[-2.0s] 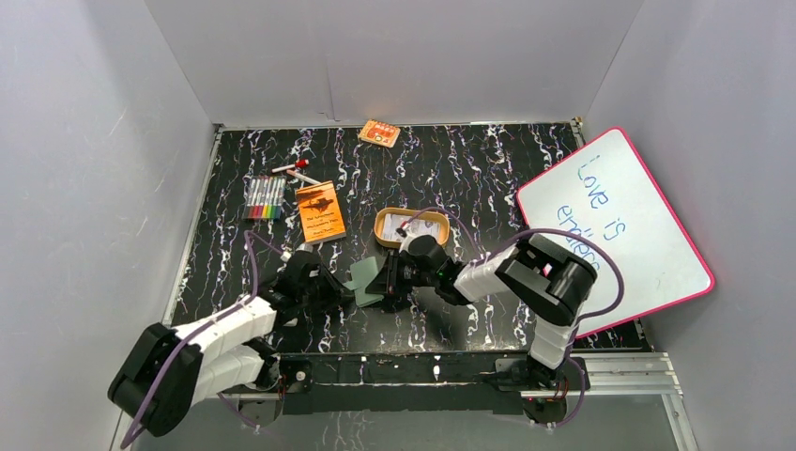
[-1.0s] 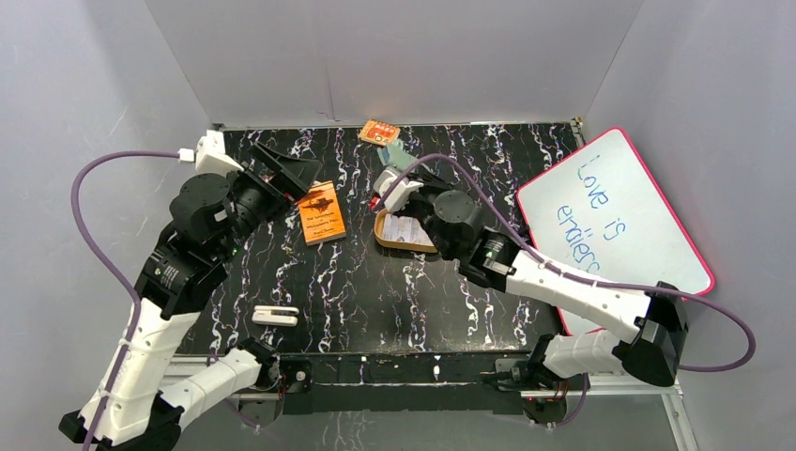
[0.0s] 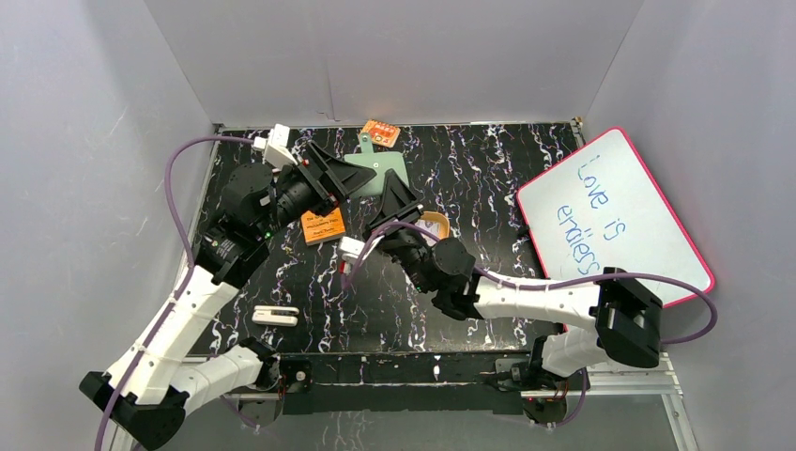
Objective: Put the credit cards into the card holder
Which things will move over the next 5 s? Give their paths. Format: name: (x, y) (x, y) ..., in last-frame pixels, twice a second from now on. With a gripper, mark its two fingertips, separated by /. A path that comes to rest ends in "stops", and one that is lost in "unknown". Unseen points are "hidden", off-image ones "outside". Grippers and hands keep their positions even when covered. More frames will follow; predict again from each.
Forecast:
green card holder: (376, 173) (374, 176) (352, 186) (363, 219) (374, 252) (377, 252) (380, 251) (381, 255) (380, 254) (379, 248) (382, 220)
robot's left gripper: (357, 186)/(374, 170) (375, 181)/(377, 179) (346, 185)/(350, 183) (342, 239)/(345, 242) (369, 256)/(370, 261) (374, 249)/(375, 254) (376, 254)/(377, 258) (377, 258)/(376, 263) (380, 259)/(379, 263) (380, 247)/(379, 270) (366, 226)/(369, 245)
robot's right gripper: (385, 173)/(386, 171) (382, 176)/(383, 174) (363, 222)/(381, 180) (407, 240)/(417, 208) (418, 253)/(406, 228) (415, 250)/(406, 225) (421, 262)/(413, 233) (412, 259)/(405, 235) (394, 260)/(391, 248) (389, 252)/(389, 252) (397, 220)/(397, 220)

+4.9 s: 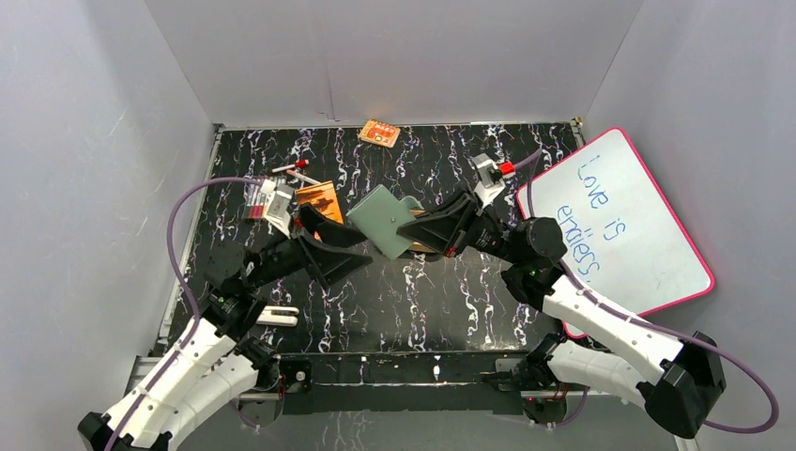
green card holder: (383, 222) (378, 210) (373, 201) (366, 201) (359, 202) (354, 226) (357, 243) stops
robot's left gripper: (368, 232)/(372, 253) (370, 199)/(371, 206) (375, 198)/(374, 202) (378, 203)/(377, 204) (368, 204)/(368, 205) (354, 229)/(357, 229) (362, 246)/(364, 247) stops
robot's right gripper: (397, 224)/(397, 224) (386, 214)/(386, 213) (385, 206)/(385, 206) (384, 207)/(384, 207) (389, 218)/(397, 209) (411, 233)/(439, 220) (396, 243)/(414, 232) (395, 239)/(402, 234) (394, 239)/(405, 233) (397, 238)/(404, 233) (398, 237)/(399, 236)

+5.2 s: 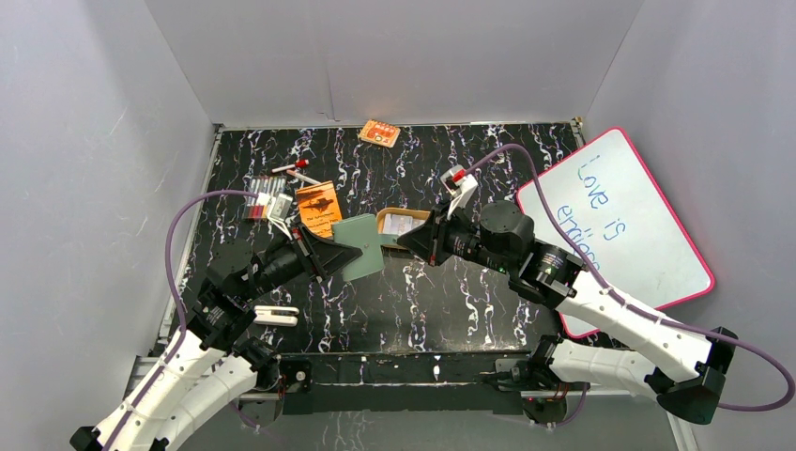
robot's left gripper: (359, 248)/(361, 249) (359, 248)/(361, 249) (359, 248)/(361, 249) (359, 245)/(362, 246) (360, 237)/(363, 237) (354, 231)/(358, 231) (359, 236)/(363, 236) (371, 241)/(374, 241) (361, 244)/(365, 245) stops
robot's right gripper: (398, 238)/(398, 238) (396, 240)/(396, 240) (396, 240)/(396, 240) (394, 238)/(394, 238) (383, 236)/(383, 236) (377, 231)/(377, 231) (387, 233)/(387, 233) (403, 240)/(403, 240) (386, 241)/(386, 241) (376, 243)/(376, 243) (371, 243)/(371, 243)

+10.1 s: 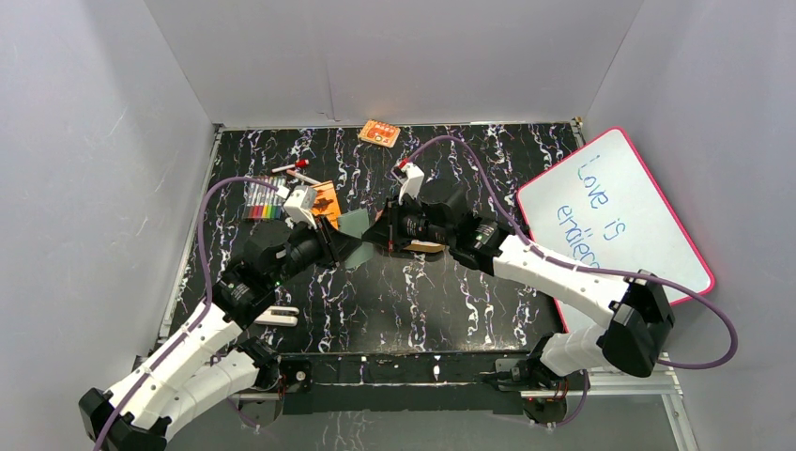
green card holder: (356, 238) (353, 240) (354, 243) (357, 247) (365, 268) (373, 288) (372, 286) (371, 274) (372, 260) (374, 263) (374, 267)
robot's left gripper: (360, 241)/(363, 241) (357, 243)/(360, 243) (356, 244)/(360, 245) (357, 249)/(360, 250) (367, 276)/(368, 280) (376, 290)/(375, 294) (374, 288)/(373, 293) (375, 279)/(371, 304) (369, 275)/(373, 293) (373, 280)/(373, 290) (375, 284)/(374, 286)
robot's right gripper: (362, 237)/(362, 237) (359, 239)/(359, 239) (344, 242)/(353, 238) (353, 246)/(363, 234) (399, 267)/(406, 242) (397, 284)/(395, 259) (382, 280)/(380, 271) (378, 263)/(378, 263) (379, 249)/(379, 249) (384, 253)/(384, 253) (382, 258)/(382, 258)

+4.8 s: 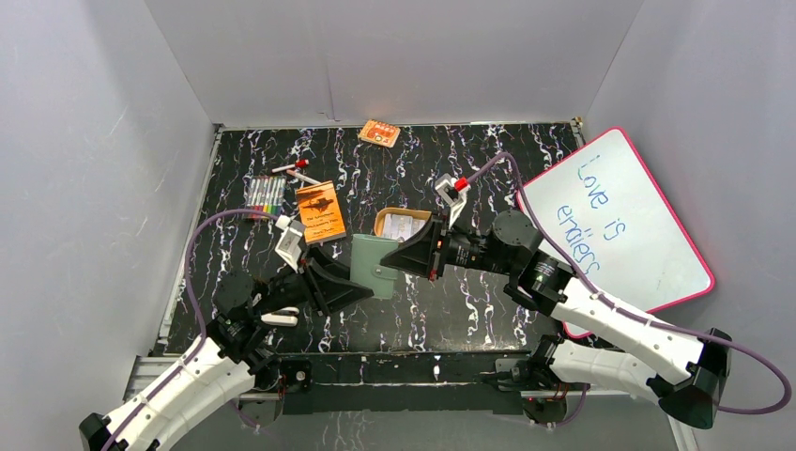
green card holder: (374, 267) (369, 263) (357, 251) (359, 248) (366, 247) (374, 247) (393, 264) (377, 284) stops
robot's left gripper: (374, 280)/(374, 289) (371, 278)/(372, 280) (359, 271)/(361, 272) (363, 265)/(364, 267) (370, 267)/(370, 269) (367, 262)/(372, 271) (309, 252)/(337, 248) stops
robot's right gripper: (382, 257)/(382, 257) (381, 264)/(390, 250) (409, 267)/(425, 246) (391, 281)/(399, 262) (377, 266)/(380, 258) (375, 263)/(375, 263) (402, 283)/(402, 283) (379, 293)/(379, 293) (379, 297)/(379, 297) (377, 295)/(381, 296) (381, 297)/(388, 300)

